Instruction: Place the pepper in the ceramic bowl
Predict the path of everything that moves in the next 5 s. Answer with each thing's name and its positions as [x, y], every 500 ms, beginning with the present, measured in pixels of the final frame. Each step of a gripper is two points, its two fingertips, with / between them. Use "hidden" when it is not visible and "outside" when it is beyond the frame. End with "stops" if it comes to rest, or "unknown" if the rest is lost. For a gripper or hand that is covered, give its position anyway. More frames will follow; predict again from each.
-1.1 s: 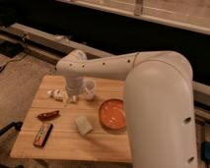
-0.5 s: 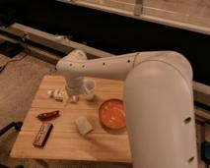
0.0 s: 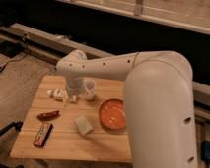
robot's right gripper: [67, 108]/[88, 98] [67, 108]/[88, 98] [67, 108]/[88, 98] [67, 108]/[88, 98] [62, 110]/[83, 99] [42, 121]/[63, 107] [36, 123]/[54, 107] [38, 124]/[55, 108] [39, 127]/[55, 111] [44, 123]/[52, 114] [47, 118]/[48, 117]

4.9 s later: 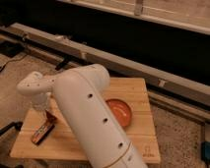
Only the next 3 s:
dark red pepper: [51, 116] [55, 109] [70, 107] [90, 108] [108, 109] [113, 109] [113, 109]
robot's right gripper: [47, 119]/[50, 117] [48, 112]/[49, 111] [63, 107]/[64, 106] [88, 107]/[89, 107] [104, 109]/[107, 108] [105, 109]/[120, 107] [101, 108]/[122, 106]

